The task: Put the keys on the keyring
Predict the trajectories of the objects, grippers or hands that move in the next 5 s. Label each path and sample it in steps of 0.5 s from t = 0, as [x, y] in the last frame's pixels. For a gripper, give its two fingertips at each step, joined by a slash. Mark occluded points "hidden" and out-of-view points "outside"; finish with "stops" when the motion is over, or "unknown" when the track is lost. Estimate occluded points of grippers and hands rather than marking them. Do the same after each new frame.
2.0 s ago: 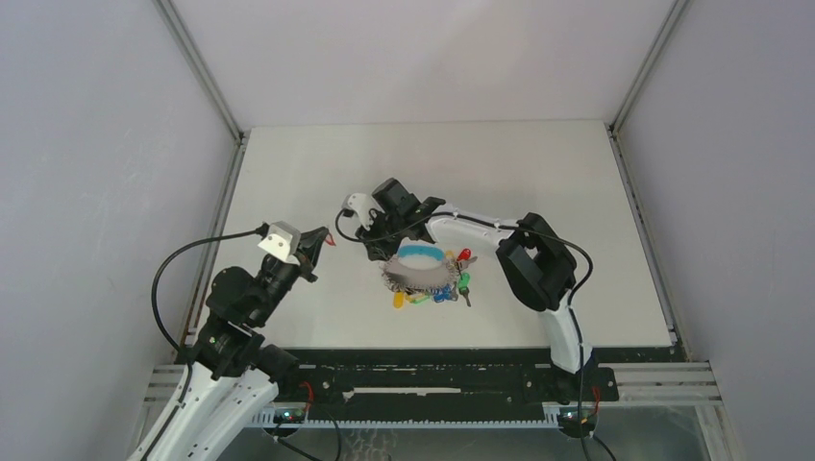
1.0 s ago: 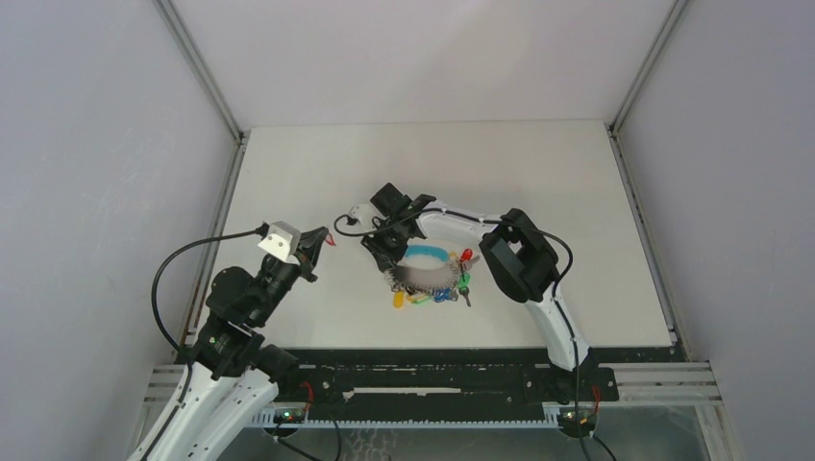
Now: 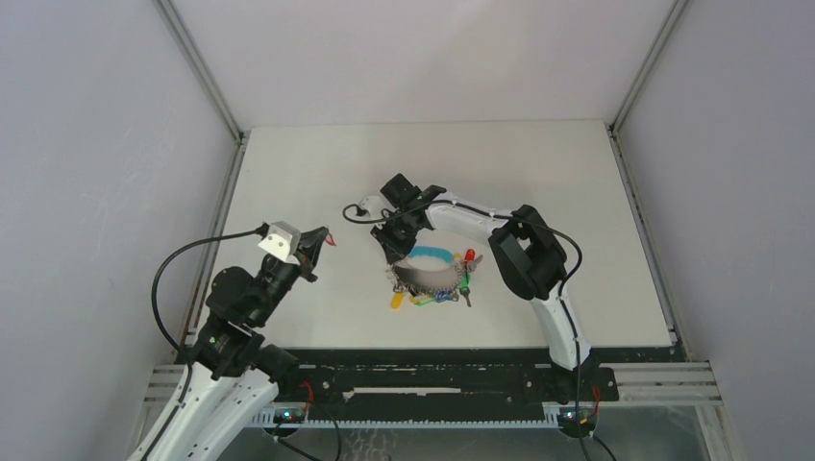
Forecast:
large metal keyring with blue handle and tagged keys: [430, 274] [430, 274] [430, 274] [432, 274] [435, 274] [436, 275] [438, 276] [440, 276] [446, 273] [484, 267] [465, 277]
key with red tag: [329, 238] [329, 238] [329, 238] [329, 238] [333, 240] [357, 249] [380, 259] [400, 263] [388, 251] [345, 237] [334, 233]
robot's left gripper: [327, 227]/[327, 227] [327, 227]/[327, 227] [327, 227]/[327, 227] [327, 227]/[327, 227] [327, 228]/[327, 228] [339, 232]/[339, 232] [377, 251]/[377, 251] [406, 261]/[406, 261] [385, 238]/[385, 238] [343, 225]/[343, 225] [332, 222]/[332, 222]
robot's right gripper: [390, 262]/[391, 260] [389, 263]/[390, 261] [389, 265]/[390, 263] [391, 265]/[391, 265] [396, 264]/[396, 263] [407, 259]/[407, 259] [427, 260]/[427, 259] [432, 262]/[432, 261] [443, 251]/[443, 250] [466, 243]/[466, 242] [422, 280]/[422, 279]

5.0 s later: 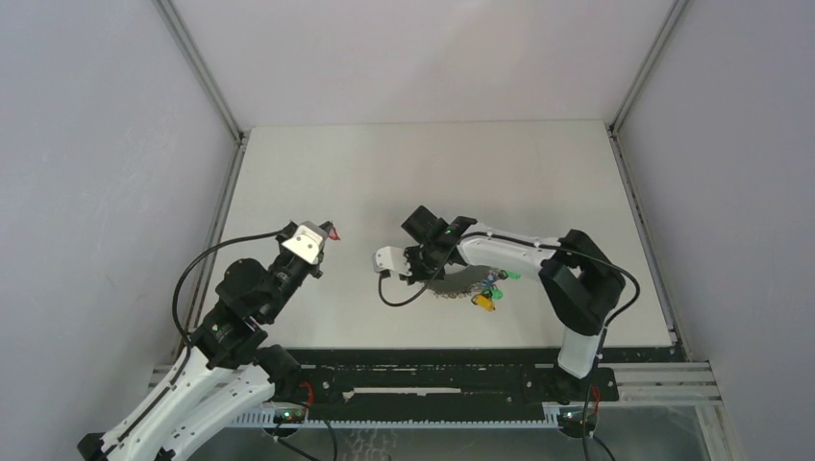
large metal keyring with blue handle and tagged keys: [463, 278] [438, 278] [438, 278] [438, 276] [438, 276] [438, 276] [438, 276] [439, 276] [445, 275] stops
robot's right gripper: [420, 280]/[420, 280] [390, 284]/[390, 284] [392, 285]/[391, 283] [400, 282]/[400, 279] [399, 283]/[399, 281] [400, 285]/[399, 283] [398, 284]/[398, 282] [399, 277]/[399, 276] [412, 274]/[412, 273] [417, 279]/[418, 279] [410, 279]/[410, 278]

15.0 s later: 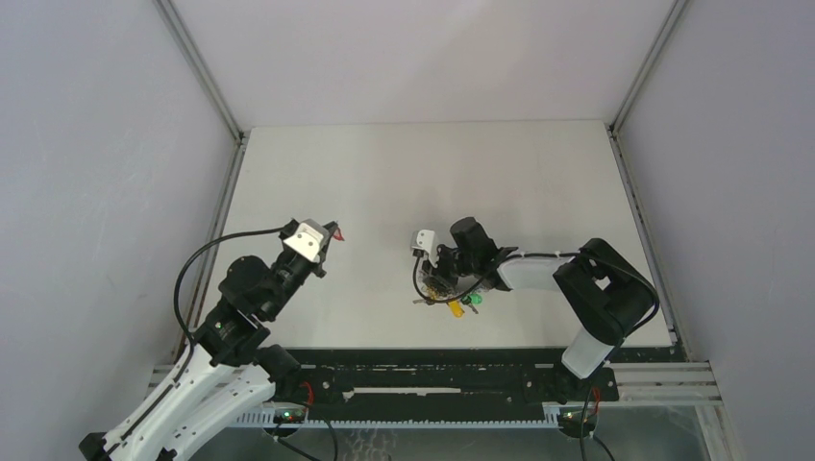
robot's right gripper: [422, 279]/[423, 276] [418, 277]/[419, 273] [425, 272]/[427, 269] [423, 277]/[424, 275] [422, 280]/[423, 278] [422, 279]/[424, 276] [423, 272]/[426, 269] [423, 268]/[426, 265] [437, 261]/[438, 260] [421, 262]/[423, 260] [423, 267]/[425, 265]

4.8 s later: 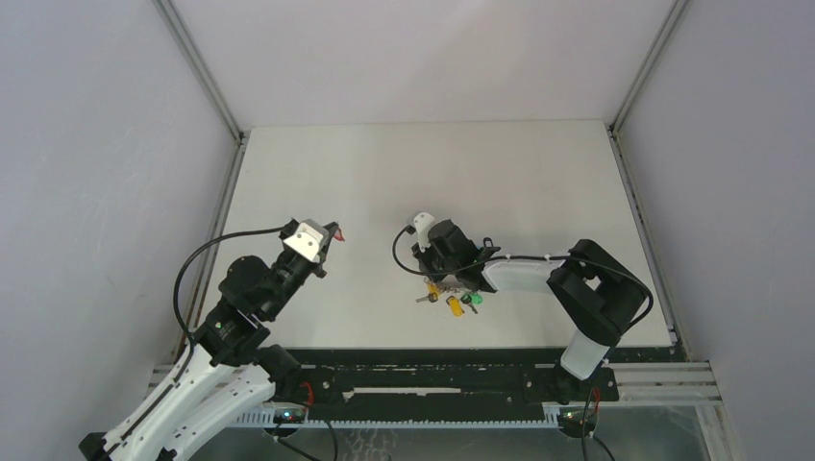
key with red tag: [339, 234] [339, 234] [339, 234] [357, 244] [376, 254] [397, 270] [412, 286] [419, 286] [421, 289] stops
robot's left gripper: [338, 223]/[338, 223] [338, 223]/[338, 223] [338, 223]/[338, 223] [340, 224]/[340, 224] [372, 240]/[372, 240] [405, 266]/[405, 266] [414, 280]/[414, 280] [420, 281]/[420, 281] [421, 280]/[421, 280] [425, 288]/[425, 288] [426, 286]/[426, 286]
robot's right gripper: [421, 267]/[424, 265] [425, 266]/[427, 264] [427, 266]/[428, 265] [427, 267]/[428, 266] [428, 275]/[428, 275] [430, 267]/[430, 267] [431, 278]/[431, 278] stops

